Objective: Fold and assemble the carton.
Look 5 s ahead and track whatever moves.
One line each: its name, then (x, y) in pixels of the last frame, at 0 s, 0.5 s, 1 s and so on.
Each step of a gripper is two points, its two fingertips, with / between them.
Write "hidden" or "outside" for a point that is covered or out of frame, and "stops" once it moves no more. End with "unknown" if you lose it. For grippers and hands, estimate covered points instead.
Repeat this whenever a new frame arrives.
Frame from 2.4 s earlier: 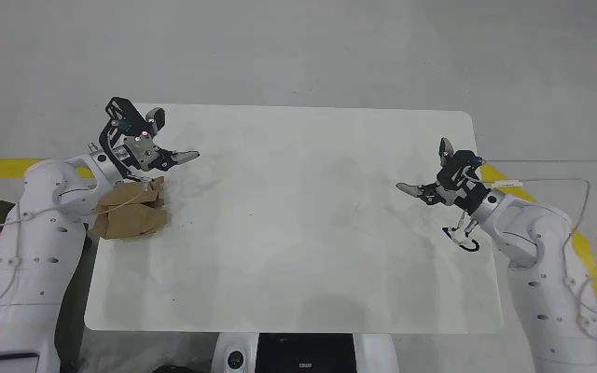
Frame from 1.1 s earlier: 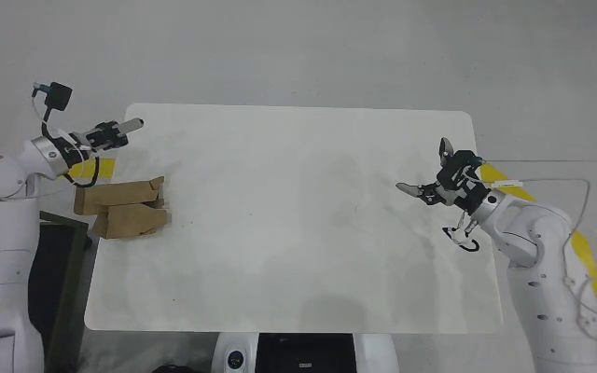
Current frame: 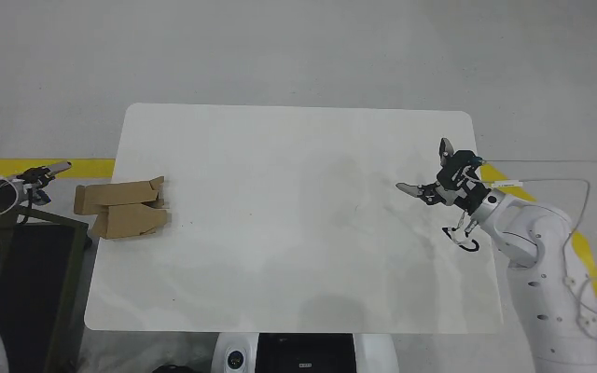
brown cardboard carton: (126, 206) (126, 206) (127, 206) (132, 188) (159, 162) (215, 140) (265, 157) (281, 193) (280, 208) (285, 222) (289, 233)
robot's left gripper: (43, 194)/(68, 162) (66, 213)/(87, 181) (83, 206)/(94, 183) (86, 169)/(86, 169) (109, 134)/(109, 133) (173, 103)/(173, 103) (233, 115)/(233, 115) (256, 146)/(256, 146) (256, 162)/(256, 162) (266, 175)/(266, 175) (270, 188)/(270, 189)
robot's right gripper: (395, 188)/(435, 142) (395, 188)/(435, 142) (395, 188)/(435, 142) (395, 188)/(435, 142) (395, 188)/(435, 142) (395, 188)/(435, 142) (395, 188)/(435, 142) (395, 188)/(435, 142) (368, 192)/(393, 148) (336, 202)/(336, 164) (307, 224)/(299, 189)

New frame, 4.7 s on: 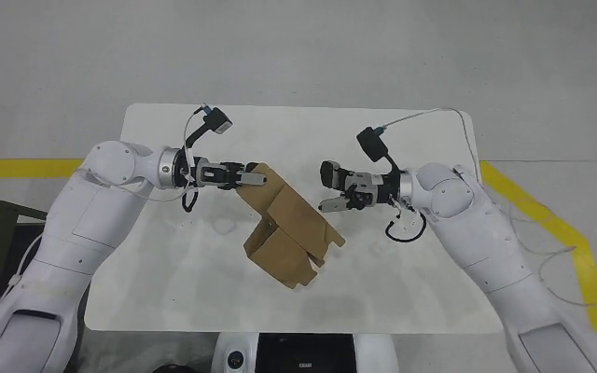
brown cardboard carton: (289, 228) (289, 237) (290, 240) (291, 243) (289, 231) (283, 199) (278, 166) (280, 175) (272, 174) (272, 181) (274, 186)
robot's left gripper: (268, 180)/(268, 180) (271, 191)/(271, 192) (271, 196)/(271, 196) (271, 198)/(271, 199) (260, 166)/(248, 177) (254, 171)/(247, 191) (257, 185)/(253, 213) (262, 195)/(261, 203) (252, 192)/(252, 192) (252, 201)/(252, 201) (252, 201)/(252, 201)
robot's right gripper: (322, 209)/(317, 173) (302, 229)/(294, 193) (286, 239)/(279, 218) (281, 234)/(281, 233) (292, 209)/(292, 209) (298, 158)/(297, 158) (288, 148)/(288, 148) (287, 162)/(287, 162) (304, 191)/(303, 169) (339, 194)/(336, 178) (339, 194)/(336, 178)

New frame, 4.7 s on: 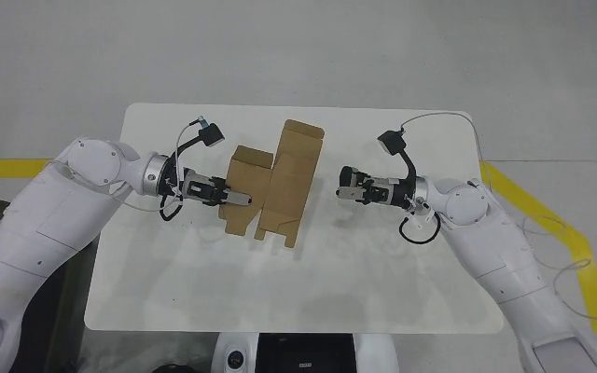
brown cardboard carton: (274, 186) (274, 186) (274, 186) (278, 197) (285, 217) (290, 224) (294, 209) (298, 188) (301, 167) stops
robot's left gripper: (252, 201)/(252, 201) (252, 201)/(252, 201) (252, 201)/(252, 201) (256, 210)/(256, 210) (262, 227)/(263, 227) (268, 232)/(269, 232) (267, 230)/(267, 231) (259, 189)/(259, 201) (254, 179)/(258, 189) (257, 174)/(255, 183) (259, 174)/(257, 178)
robot's right gripper: (339, 194)/(336, 178) (339, 194)/(336, 178) (339, 194)/(336, 178) (338, 193)/(336, 178) (340, 193)/(331, 179) (321, 203)/(315, 194) (313, 204)/(313, 204) (320, 176)/(320, 176) (325, 156)/(325, 156) stops

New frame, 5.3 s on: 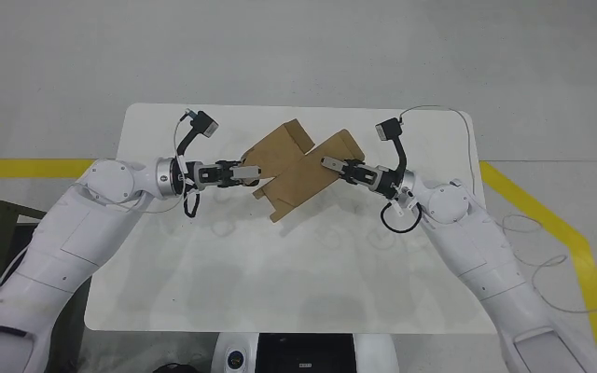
brown cardboard carton: (298, 167) (295, 169) (293, 171) (292, 169) (281, 178) (280, 192) (284, 197) (286, 198) (288, 200) (292, 200) (293, 202)
robot's left gripper: (260, 171)/(259, 171) (258, 174)/(258, 172) (256, 172)/(256, 171) (256, 170)/(256, 170) (255, 177)/(255, 177) (264, 196)/(264, 196) (267, 197)/(267, 197) (269, 199)/(269, 199) (269, 201)/(269, 201) (270, 203)/(270, 204) (272, 205)/(272, 205)
robot's right gripper: (321, 160)/(321, 160) (318, 161)/(318, 161) (315, 162)/(315, 162) (317, 165)/(318, 164) (354, 170)/(351, 160) (333, 195)/(315, 180) (307, 205)/(300, 193) (308, 198)/(303, 188) (300, 194)/(297, 188) (295, 200)/(291, 195) (290, 202)/(288, 199)

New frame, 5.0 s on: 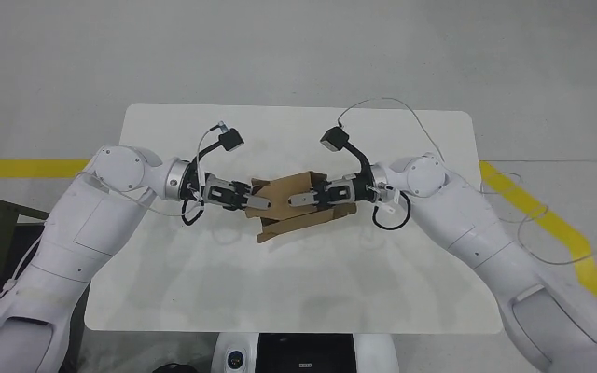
brown cardboard carton: (293, 202) (294, 201) (296, 195) (296, 191) (293, 192) (290, 196) (286, 201) (287, 198) (293, 182) (297, 166) (296, 161)
robot's left gripper: (272, 205)/(272, 205) (268, 201)/(269, 209) (266, 194)/(258, 203) (276, 196)/(262, 207) (283, 197)/(272, 210) (273, 190)/(263, 200) (261, 185)/(252, 193) (262, 184)/(253, 193) (267, 190)/(259, 203) (271, 198)/(263, 212) (275, 203)/(267, 215)
robot's right gripper: (290, 202)/(288, 199) (288, 203)/(288, 202) (291, 193)/(291, 193) (289, 190)/(289, 190) (284, 190)/(284, 190) (291, 184)/(291, 184) (282, 199)/(282, 199) (277, 204)/(277, 204) (287, 182)/(287, 182) (293, 162)/(293, 162) (288, 161)/(288, 161)

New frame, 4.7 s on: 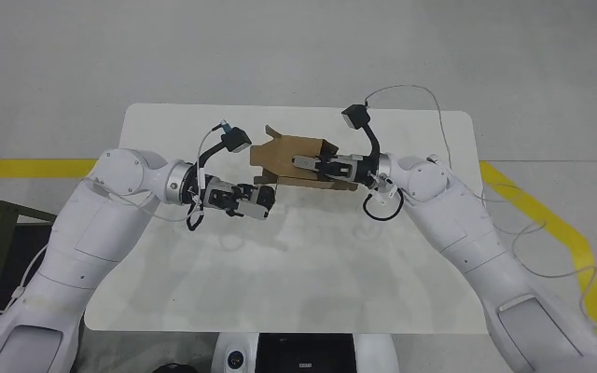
brown cardboard carton: (298, 160) (294, 161) (292, 162) (303, 168) (309, 176) (294, 181) (286, 186) (279, 191) (281, 184) (287, 173) (292, 162)
robot's left gripper: (274, 202)/(266, 215) (275, 202)/(267, 213) (274, 199)/(266, 211) (256, 186)/(251, 197) (237, 186)/(245, 198) (238, 180)/(249, 191) (243, 180)/(253, 193) (243, 178)/(252, 190) (242, 177)/(250, 187) (241, 175)/(249, 185) (247, 190)/(256, 204)
robot's right gripper: (292, 160)/(292, 160) (285, 165)/(285, 165) (281, 168)/(281, 168) (304, 168)/(304, 168) (305, 177)/(305, 177) (289, 182)/(289, 182) (278, 190)/(278, 190) (271, 196)/(271, 196) (268, 199)/(268, 198) (272, 188)/(272, 188) (284, 166)/(284, 165)

